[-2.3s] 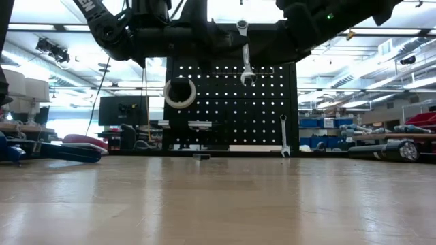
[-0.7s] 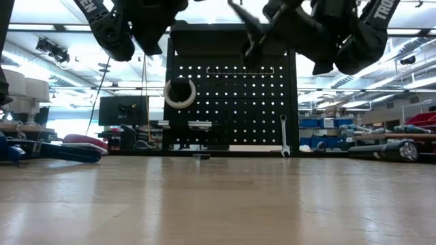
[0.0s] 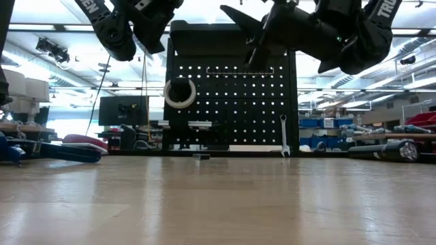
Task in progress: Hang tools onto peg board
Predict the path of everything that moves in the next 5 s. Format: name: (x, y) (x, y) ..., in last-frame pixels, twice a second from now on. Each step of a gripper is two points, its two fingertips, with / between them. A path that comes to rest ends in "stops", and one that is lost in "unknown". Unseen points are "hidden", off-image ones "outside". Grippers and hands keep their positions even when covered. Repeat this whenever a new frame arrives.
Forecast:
silver combination wrench: hidden hidden (226, 0) (233, 1) (238, 0) (244, 3) (246, 13) (248, 22) (249, 36) (249, 39) (249, 42)
robot's left gripper: outside outside outside outside outside outside outside (242, 18)/(242, 18) (247, 23)/(247, 23) (247, 28)/(247, 28) (248, 30)/(248, 30)
robot's right gripper: outside outside/(216, 5) outside/(215, 9) (219, 5)/(217, 14) outside/(219, 2) outside/(234, 15) (255, 41)/(255, 59) (262, 70)/(273, 73) (253, 67)/(260, 68) (249, 68)/(251, 69) (244, 55)/(246, 58)

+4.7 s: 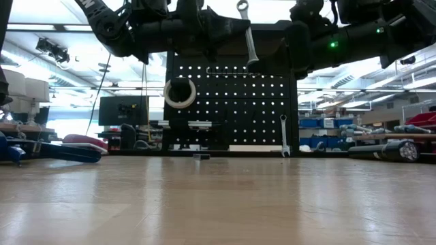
silver combination wrench: (249, 37) (249, 44) (249, 45) (254, 50) (261, 55) (268, 61) (266, 75) (259, 78) (254, 74) (246, 60) (243, 55)
robot's left gripper: (247, 25)/(247, 25) (248, 28)/(248, 28) (248, 28)/(247, 28) (234, 50)/(241, 44) (242, 33)/(249, 24) (242, 44)/(249, 33) (238, 70)/(245, 59) (221, 79)/(223, 65) (230, 67)/(231, 52) (230, 70)/(231, 56) (231, 65)/(232, 50)
robot's right gripper: (248, 63)/(249, 63) (244, 59)/(246, 63) (245, 63)/(246, 64) (262, 68)/(263, 69) (279, 72)/(281, 72) (284, 72)/(285, 70) (285, 80)/(285, 78) (280, 81)/(279, 80) (263, 72)/(262, 70) (254, 62)/(254, 60) (254, 57)/(253, 56)

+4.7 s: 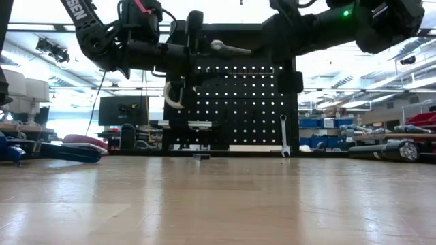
silver combination wrench: (242, 51) (243, 58) (245, 62) (245, 64) (243, 68) (242, 79) (239, 88) (234, 93) (233, 90) (235, 82) (238, 81)
robot's left gripper: (229, 71)/(231, 57) (232, 63)/(233, 49) (232, 60)/(232, 59) (231, 63)/(231, 62) (229, 64)/(229, 63) (226, 80)/(226, 79) (225, 86)/(225, 86) (219, 86)/(219, 86) (214, 87)/(214, 87) (218, 74)/(218, 74) (220, 72)/(219, 72)
robot's right gripper: (251, 51)/(251, 49) (255, 59)/(254, 57) (255, 60)/(255, 56) (256, 60)/(256, 52) (260, 57)/(263, 42) (266, 49)/(276, 36) (254, 55)/(264, 54) (241, 56)/(250, 55) (255, 70)/(256, 72) (258, 84)/(258, 87) (248, 91)/(249, 93)

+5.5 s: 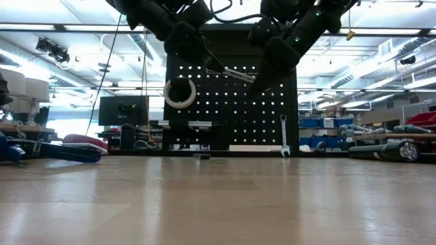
silver combination wrench: (242, 77) (245, 76) (249, 84) (258, 94) (267, 95) (264, 102) (262, 109) (262, 108) (262, 114) (261, 119) (260, 125)
robot's left gripper: (223, 68)/(223, 68) (231, 56)/(231, 55) (217, 45)/(217, 43) (194, 25)/(196, 20) (190, 25)/(192, 20) (181, 19)/(185, 15) (183, 29)/(187, 27) stops
robot's right gripper: (248, 91)/(248, 91) (246, 90)/(246, 90) (262, 99)/(262, 99) (255, 106)/(255, 107) (256, 95)/(257, 96) (254, 106)/(254, 106) (243, 110)/(243, 111) (245, 110)/(245, 111) (245, 115)/(245, 116) (245, 117)/(246, 120) (248, 118)/(252, 131)

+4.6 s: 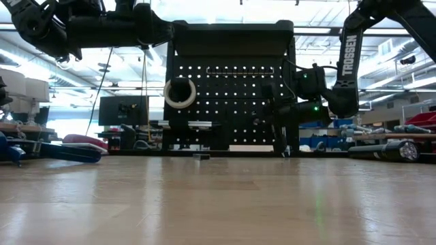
silver combination wrench: (261, 120) (260, 126) (258, 130) (255, 135) stops
small gray rectangular tool: (201, 157) (201, 157) (201, 157) (201, 157) (201, 157) (201, 157) (201, 157) (203, 154) (208, 145) (224, 114) (240, 83)
robot's left gripper: (184, 31)/(187, 28) (184, 31)/(187, 29) (184, 31)/(187, 29) (182, 35)/(187, 32) (183, 37)/(187, 34) (186, 33)/(188, 29) (186, 35)/(188, 30) (186, 34)/(188, 30) (185, 33)/(188, 29) (186, 35)/(188, 31) (188, 43)/(184, 42)
robot's right gripper: (245, 116)/(246, 121) (250, 117)/(254, 132) (255, 118)/(260, 135) (249, 107)/(256, 124) (204, 115)/(219, 121) (190, 137)/(209, 140) (196, 152)/(215, 152) (201, 157)/(209, 157) (214, 139)/(222, 139) (236, 111)/(243, 110) (244, 82)/(251, 82)

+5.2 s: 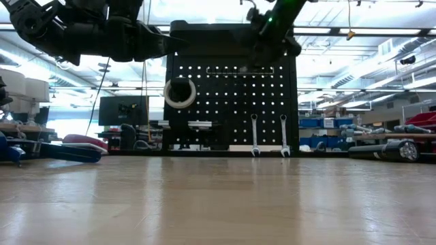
small gray rectangular tool: (248, 69) (252, 56) (237, 51) (213, 56) (203, 48) (201, 41) (200, 39) (200, 42) (203, 44) (207, 47) (234, 53)
robot's left gripper: (188, 43)/(184, 43) (188, 45)/(185, 45) (186, 49)/(188, 51) (185, 43)/(188, 42) (187, 37)/(188, 36) (187, 36)/(188, 34) (188, 36)/(188, 34) (188, 39)/(187, 38) (188, 39)/(187, 38) (185, 46)/(188, 47) (171, 45)/(178, 44)
robot's right gripper: (249, 64)/(256, 65) (255, 52)/(262, 53) (238, 41)/(243, 46) (217, 45)/(221, 53) (207, 36)/(211, 45) (207, 28)/(210, 39) (204, 26)/(208, 36) (204, 28)/(208, 38) (202, 22)/(206, 32) (208, 26)/(213, 36) (234, 38)/(240, 42)

